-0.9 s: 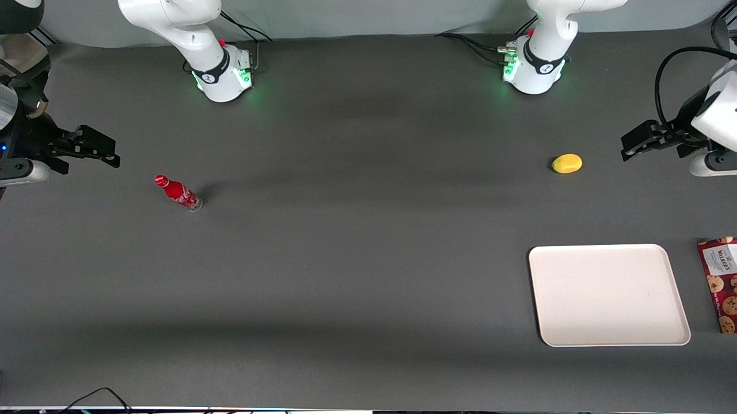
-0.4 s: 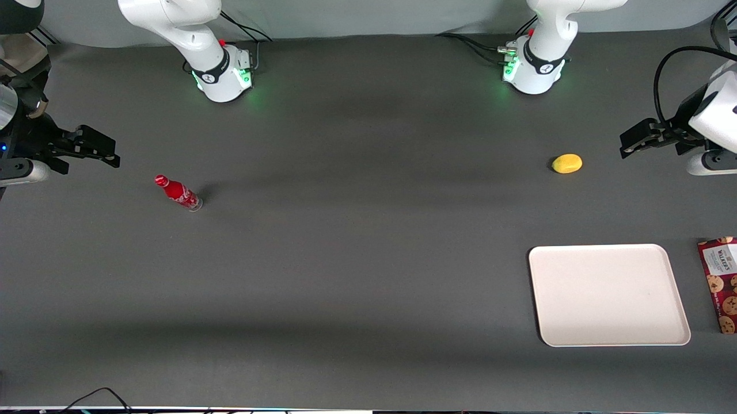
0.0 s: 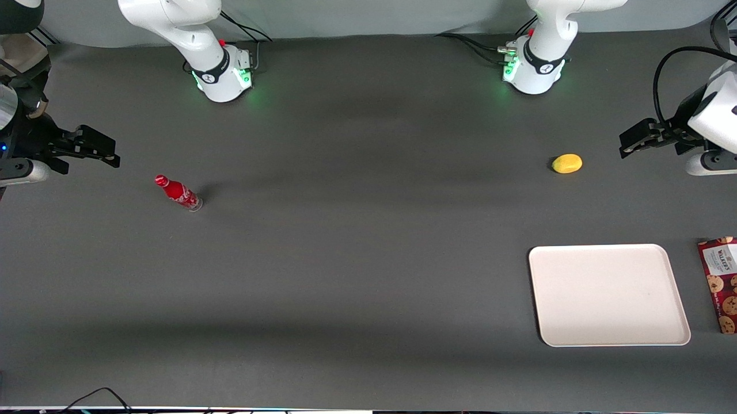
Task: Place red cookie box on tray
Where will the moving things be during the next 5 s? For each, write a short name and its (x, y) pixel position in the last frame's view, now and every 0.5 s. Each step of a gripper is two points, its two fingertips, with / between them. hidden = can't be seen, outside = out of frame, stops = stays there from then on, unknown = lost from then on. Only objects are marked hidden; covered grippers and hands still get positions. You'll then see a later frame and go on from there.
right gripper: (622, 156)/(621, 147) (623, 156)/(622, 147) (663, 160)/(662, 151) outside outside (722, 268)/(736, 266) (714, 276)/(735, 273) (711, 279)/(735, 277) outside outside outside

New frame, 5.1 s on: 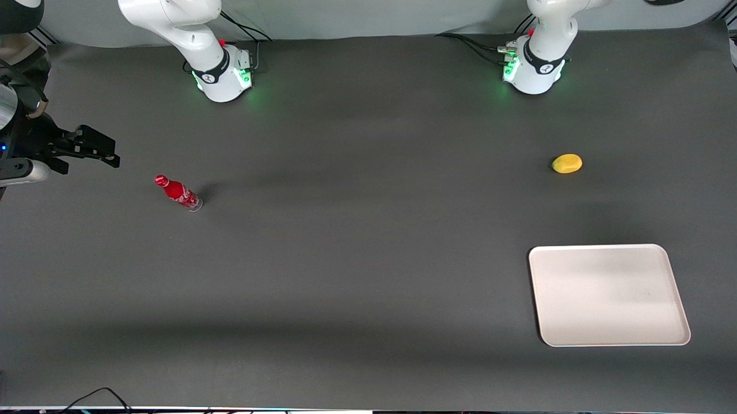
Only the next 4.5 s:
red cookie box: hidden (730, 278) (712, 285) (693, 291) (678, 297) stops
right gripper: outside (722, 273)/(736, 270) (704, 277)/(718, 276) (685, 281)/(701, 282) (668, 286)/(686, 287) (658, 289)/(686, 287) (665, 289)/(692, 286) (727, 258)/(733, 258) (677, 217)/(680, 213) (627, 177)/(628, 169)

